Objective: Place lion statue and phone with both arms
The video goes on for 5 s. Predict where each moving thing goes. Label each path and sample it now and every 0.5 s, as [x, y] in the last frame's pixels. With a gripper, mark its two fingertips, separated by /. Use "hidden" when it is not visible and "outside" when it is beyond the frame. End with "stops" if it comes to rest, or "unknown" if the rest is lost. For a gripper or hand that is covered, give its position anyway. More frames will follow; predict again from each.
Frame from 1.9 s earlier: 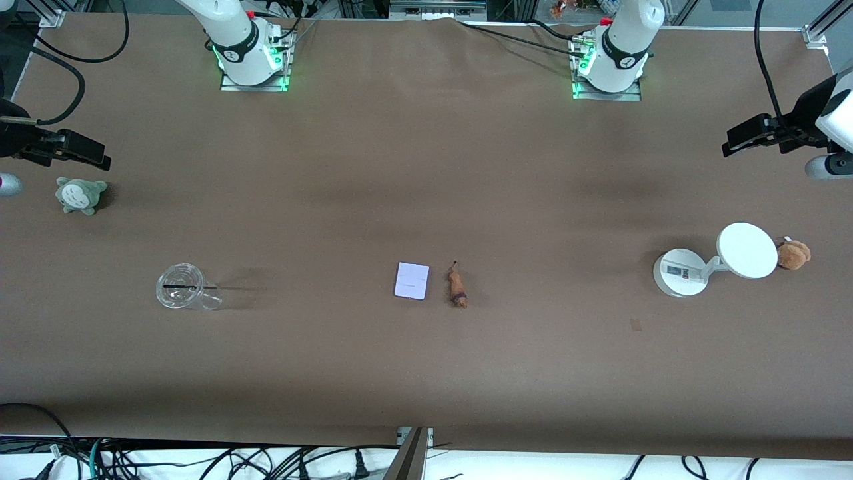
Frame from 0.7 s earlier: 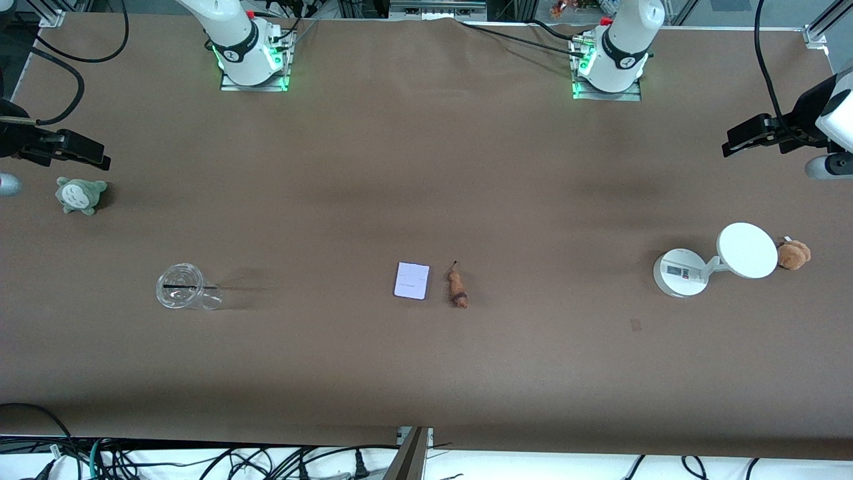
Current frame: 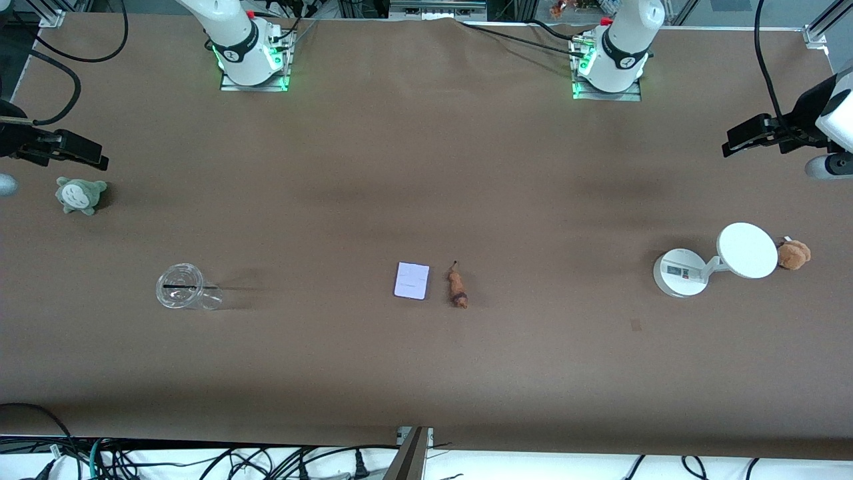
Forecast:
robot's left gripper: [725, 151]/[776, 147] [725, 151]/[776, 147] [725, 153]/[776, 149] [720, 176]/[771, 172] [735, 179]/[785, 173] [720, 184]/[769, 179] [697, 202]/[742, 200] [620, 236]/[660, 226] [542, 248]/[583, 235] [496, 274]/[531, 260] [470, 282]/[505, 270]

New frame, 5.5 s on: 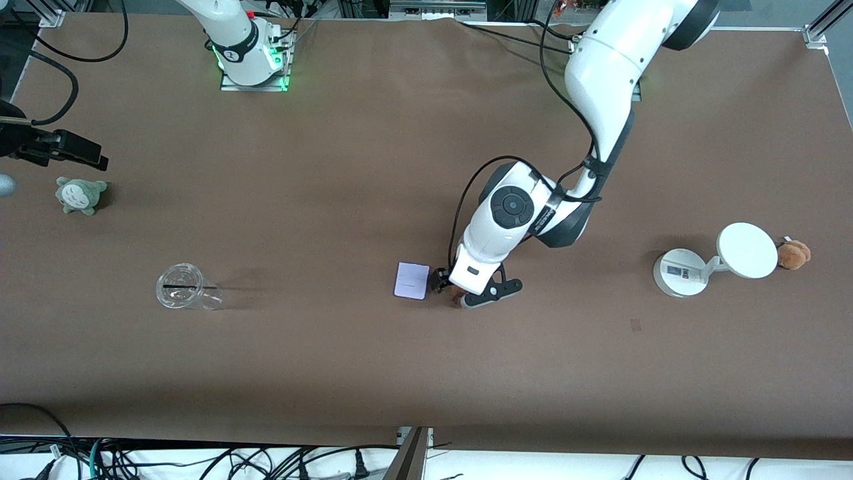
brown lion statue: [457, 285] hidden hidden hidden hidden hidden [617, 300] [616, 299] [613, 297] [609, 293] [608, 292]
robot's left gripper: [438, 289]/[472, 278] [437, 299]/[469, 289] [446, 297]/[459, 293] [488, 318]/[501, 315] [554, 313]/[568, 313] [603, 305]/[616, 306] [608, 302]/[621, 304] [604, 300]/[617, 302] [597, 298]/[609, 299] [588, 291]/[616, 294] [605, 279]/[642, 283]
robot's right gripper: [50, 161]/[103, 165] [50, 161]/[103, 165] [50, 161]/[103, 165] [51, 162]/[104, 166] [52, 162]/[105, 166] [58, 167]/[111, 171] [80, 187]/[130, 191] [140, 223]/[186, 228] [247, 253]/[288, 264] [326, 263]/[361, 276] [367, 265]/[399, 279]

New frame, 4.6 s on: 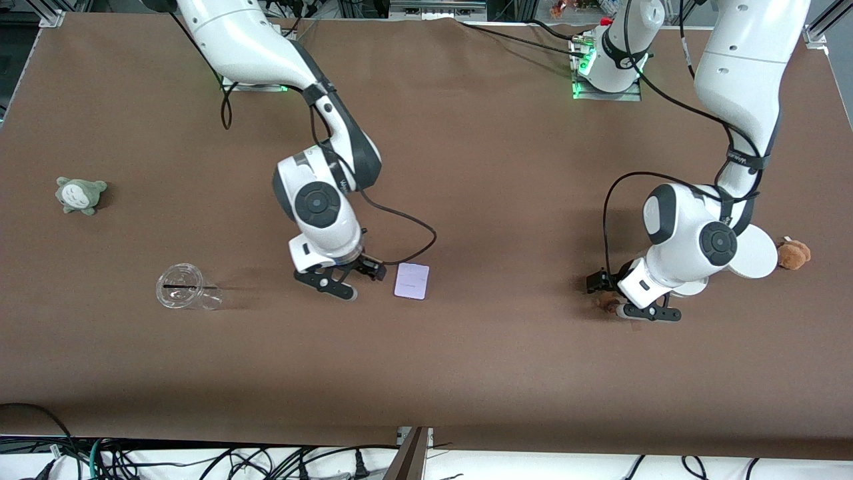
lavender folded phone: [412, 280] [412, 280] [412, 280] [412, 280] [411, 281] [409, 284] [369, 295] [309, 304] [270, 305] [257, 304] [252, 303]
robot's left gripper: [588, 289]/[620, 292] [610, 277]/[647, 282] [647, 241]/[690, 247] [696, 177]/[745, 181] [715, 164]/[768, 163] [698, 170]/[750, 168] [698, 169]/[750, 167] [714, 168]/[768, 166] [706, 168]/[761, 168] stops
robot's right gripper: [338, 263]/[372, 277] [375, 267]/[408, 279] [393, 269]/[427, 277] [397, 272]/[431, 279] [396, 273]/[430, 279] [398, 277]/[428, 282] [348, 291]/[380, 295] [288, 299]/[320, 301] [250, 295]/[282, 297] [236, 295]/[268, 297] [235, 294]/[268, 296]

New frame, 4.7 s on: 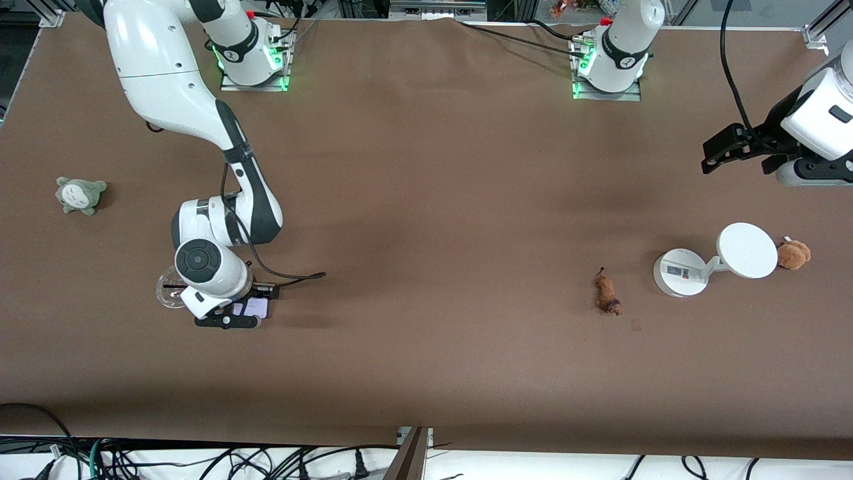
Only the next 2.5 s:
robot's right gripper: [236, 294]/[267, 296] [236, 294]/[272, 296] [241, 300]/[280, 301] [188, 269]/[234, 273] [113, 223]/[163, 230] [66, 170]/[119, 179]

